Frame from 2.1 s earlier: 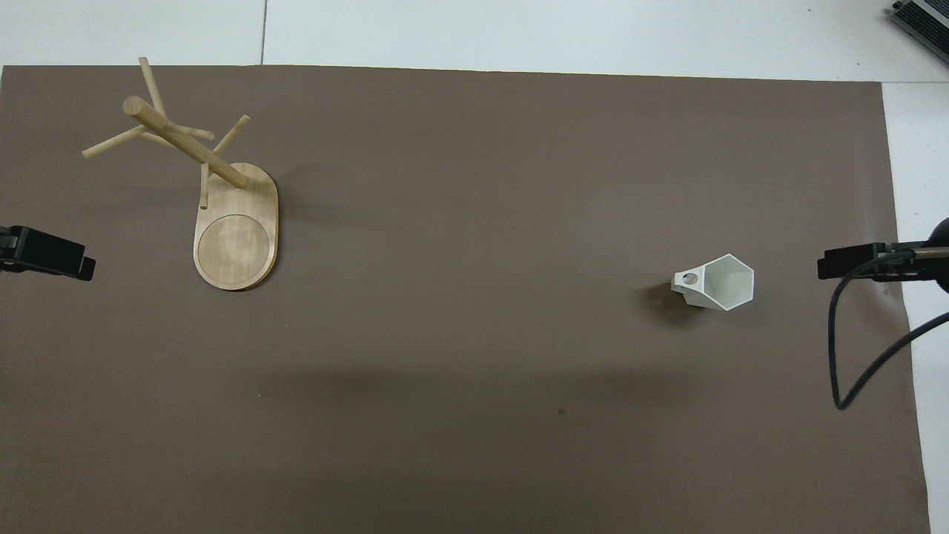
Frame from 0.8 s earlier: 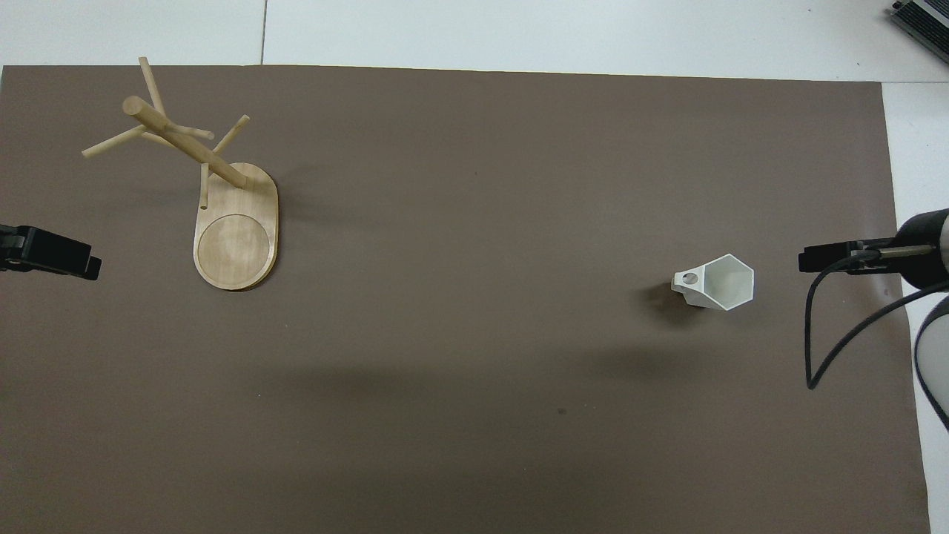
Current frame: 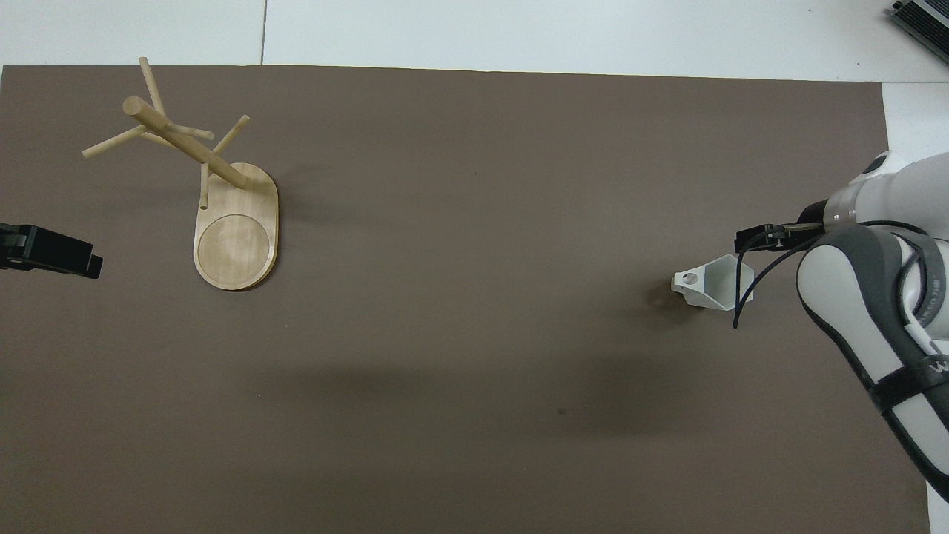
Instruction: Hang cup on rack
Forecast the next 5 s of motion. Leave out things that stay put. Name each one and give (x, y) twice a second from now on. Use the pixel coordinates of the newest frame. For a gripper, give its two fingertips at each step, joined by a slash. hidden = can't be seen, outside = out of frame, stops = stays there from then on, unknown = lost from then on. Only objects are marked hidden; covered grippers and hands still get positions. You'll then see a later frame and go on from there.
white hexagonal cup: (716, 282) (716, 282) (716, 282) (716, 282) (713, 281) (707, 279) (736, 260) (790, 230) (747, 234) (563, 241) (446, 241)
robot's left gripper: (88, 266)/(3, 258) (117, 270)/(32, 258) (117, 270)/(32, 258) (113, 261)/(28, 249) (113, 256)/(27, 245) (111, 253)/(26, 242) (115, 235)/(31, 220) (125, 241)/(56, 203) (173, 272)/(140, 208) (230, 298)/(206, 226) (291, 295)/(267, 220)
robot's right gripper: (792, 246)/(738, 248) (788, 265)/(735, 264) (785, 280)/(734, 274) (761, 281)/(738, 278) (738, 279)/(731, 279) (735, 276)/(732, 275) (802, 233)/(799, 233) (805, 230)/(803, 230) (666, 248)/(663, 248) (521, 231)/(518, 231) (425, 258)/(422, 257)

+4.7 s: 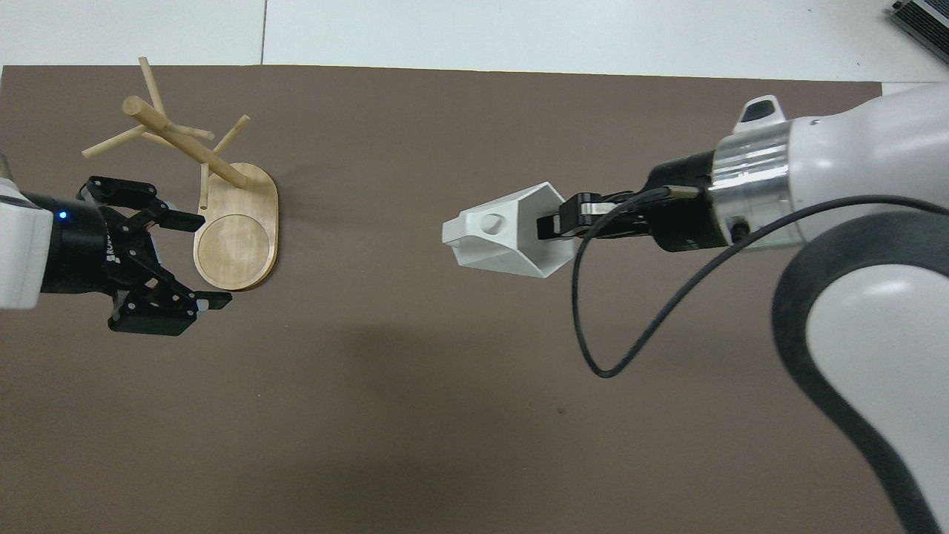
white hexagonal cup: (512, 233) (398, 247) (373, 248) (373, 246) (376, 248) (382, 245) (400, 249) (381, 239) (336, 226) (310, 213) (288, 195)
robot's left gripper: (246, 297)/(223, 224) (310, 301)/(289, 225) (342, 309)/(328, 229) (356, 304)/(346, 223) (365, 290)/(356, 226) (370, 290)/(359, 226) (393, 301)/(379, 238) (369, 291)/(353, 231) (329, 280)/(299, 234) (306, 254)/(262, 229) (300, 222)/(255, 209)
robot's right gripper: (469, 242)/(466, 241) (415, 263)/(412, 261) (414, 261)/(410, 259) (413, 259)/(410, 258) (418, 259)/(415, 258) (422, 257)/(419, 256) (447, 269)/(399, 247) (489, 252)/(429, 229) (593, 247)/(537, 220) (779, 254)/(716, 226) (891, 225)/(810, 210)

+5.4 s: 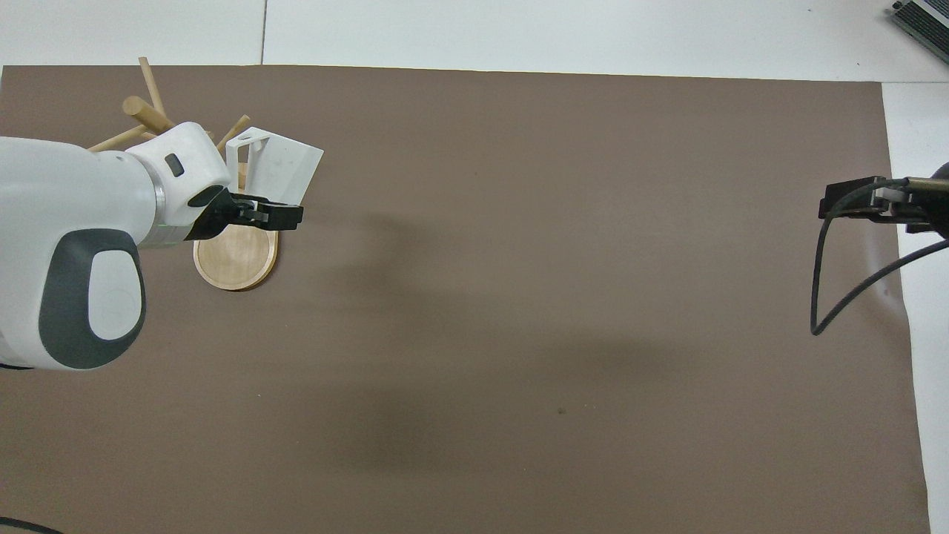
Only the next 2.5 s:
white hexagonal cup: (274, 174) (248, 147) (225, 141) (216, 143) stops
robot's left gripper: (288, 200)/(243, 191) (270, 178)/(224, 175) (256, 171)/(211, 178) (243, 174)/(194, 182) (226, 184)/(164, 193) (168, 221)/(90, 216)
robot's right gripper: (940, 214)/(855, 207) (941, 228)/(858, 222) outside/(867, 229) outside/(883, 224) outside/(868, 239) outside/(870, 243)

